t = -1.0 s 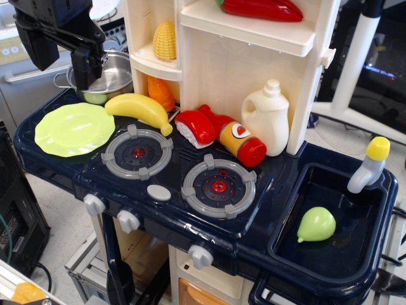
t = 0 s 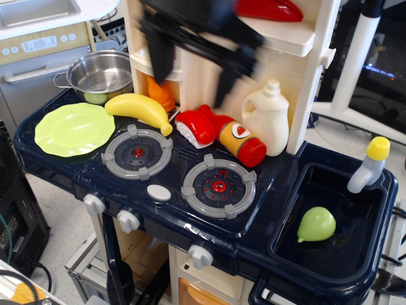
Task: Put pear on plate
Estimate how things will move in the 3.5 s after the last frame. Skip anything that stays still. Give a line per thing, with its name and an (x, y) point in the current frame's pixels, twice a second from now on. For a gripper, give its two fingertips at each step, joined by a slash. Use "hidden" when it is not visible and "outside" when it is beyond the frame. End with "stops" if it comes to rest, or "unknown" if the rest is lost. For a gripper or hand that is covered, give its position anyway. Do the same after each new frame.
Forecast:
light green toy pear: (317, 224) (317, 224) (317, 224) (319, 226) (322, 229) (306, 208) (242, 115) (132, 95)
black robot gripper: (160, 84)/(218, 107) (274, 171)/(332, 199) (308, 200)/(365, 231) (304, 211)/(354, 235) (304, 222)/(343, 240) (286, 204)/(324, 221) (215, 123)/(258, 139) (109, 104)/(150, 116)

